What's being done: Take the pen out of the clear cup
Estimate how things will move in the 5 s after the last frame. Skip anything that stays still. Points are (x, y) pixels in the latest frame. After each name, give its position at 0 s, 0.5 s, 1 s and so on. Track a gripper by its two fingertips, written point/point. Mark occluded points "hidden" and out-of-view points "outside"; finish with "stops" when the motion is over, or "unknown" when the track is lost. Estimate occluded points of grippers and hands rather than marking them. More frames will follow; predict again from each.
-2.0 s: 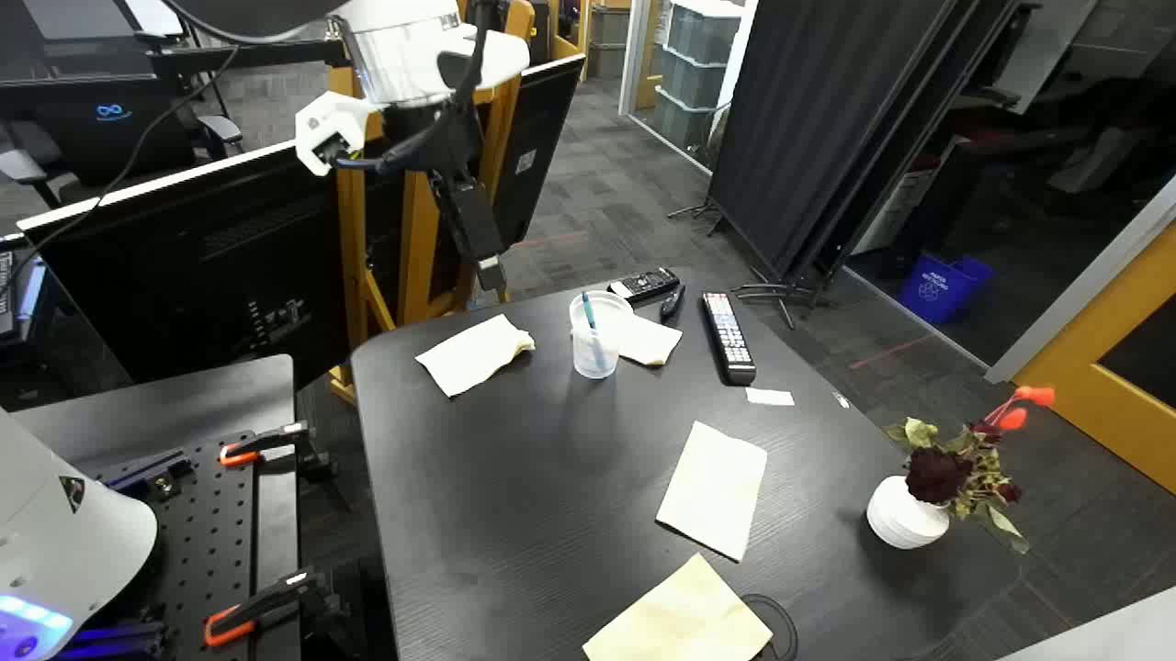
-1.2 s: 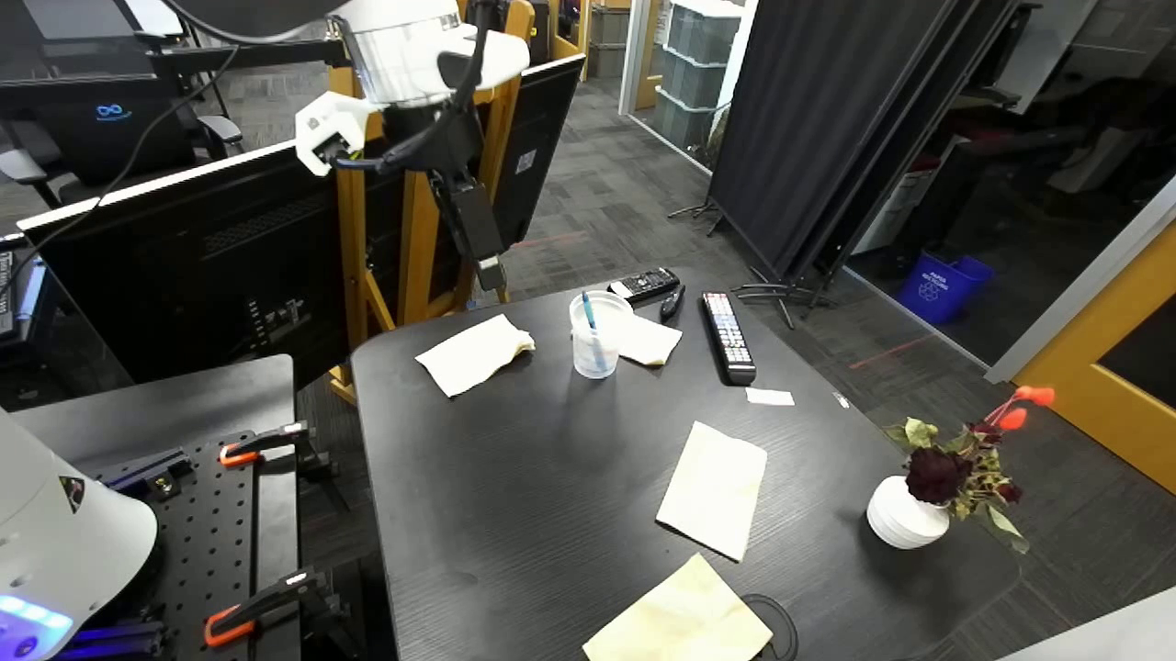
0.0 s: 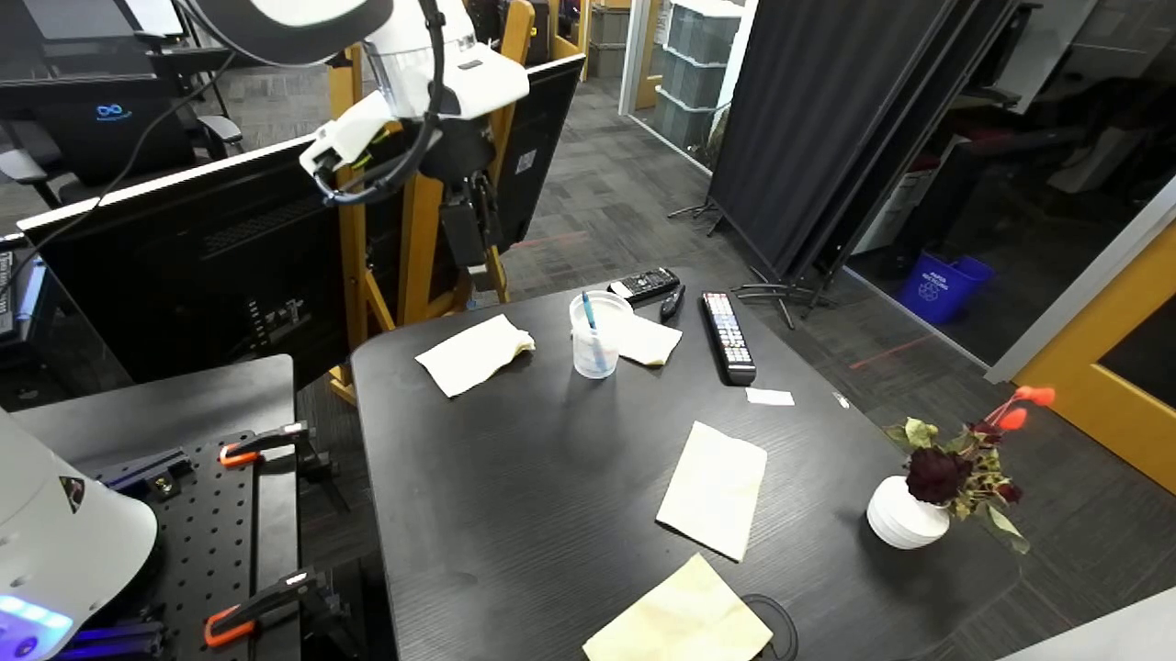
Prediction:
gripper: (492, 284)/(496, 243) (503, 283)/(520, 240) (516, 282)/(542, 240) (530, 280)/(562, 239) (542, 281)/(574, 242) (543, 283)/(576, 244) (538, 298)/(581, 266) (550, 295)/(593, 267) (565, 299)/(607, 271) (579, 305)/(614, 281) (590, 311)/(620, 290)

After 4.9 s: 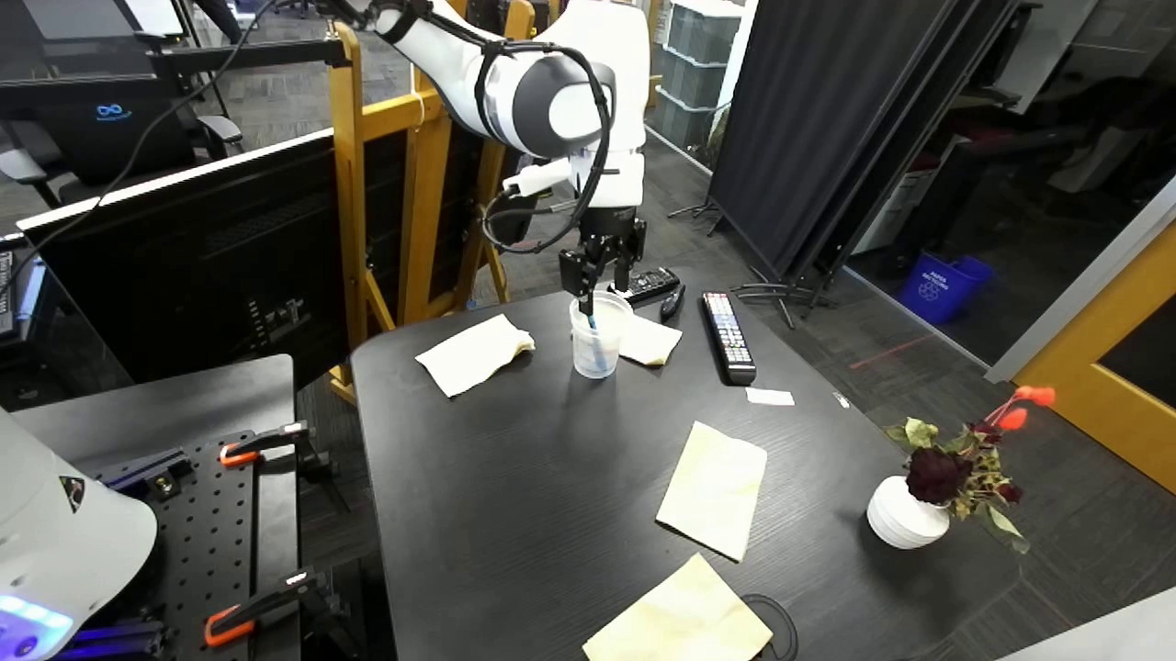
blue pen: (595, 332) (595, 332) (595, 332) (595, 332) (595, 332) (595, 332) (595, 332) (597, 334) (597, 315) (597, 292) (597, 268)
gripper: (589, 311)/(620, 290) (593, 308)/(617, 292) (595, 306)/(615, 293) (594, 307)/(614, 294) (591, 308)/(610, 295) (585, 313)/(605, 300) (583, 317)/(597, 308) (587, 316)/(592, 313) (603, 303)/(608, 300) (604, 260)/(609, 256) (576, 233)/(582, 228)

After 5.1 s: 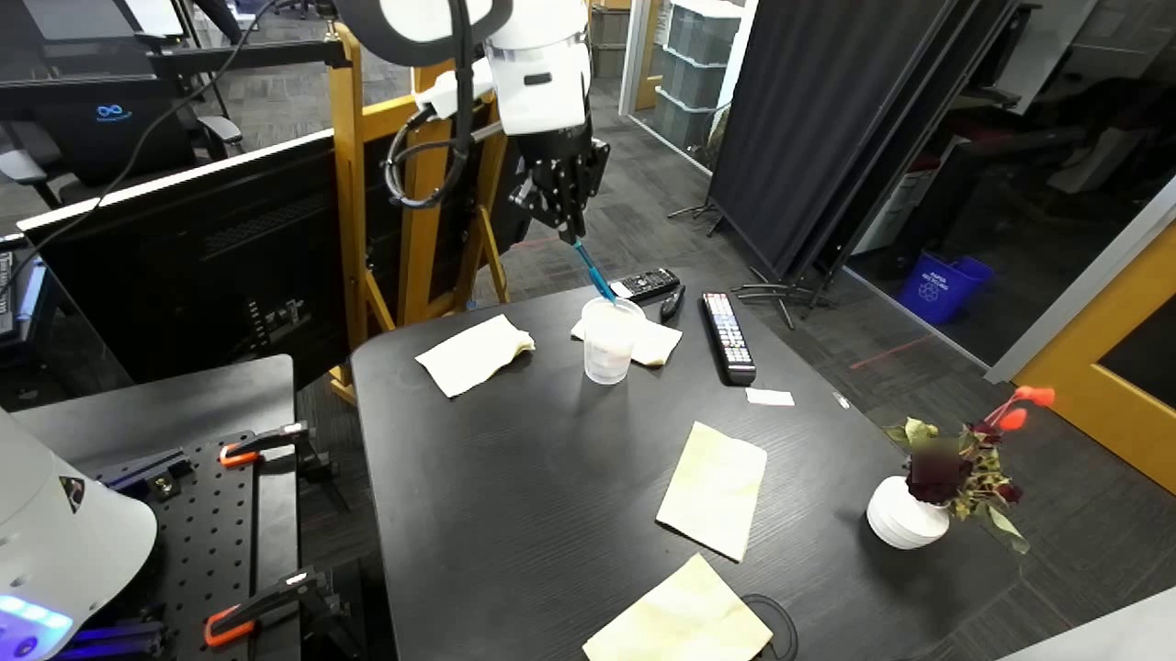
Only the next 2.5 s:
blue pen: (594, 270) (577, 355) (567, 424) (561, 454) (556, 483) (551, 507)
gripper: (573, 238)/(578, 232) (557, 316)/(565, 311) (553, 383)/(563, 380) (561, 435)/(571, 433) (561, 451)/(588, 450) (546, 438)/(615, 434)

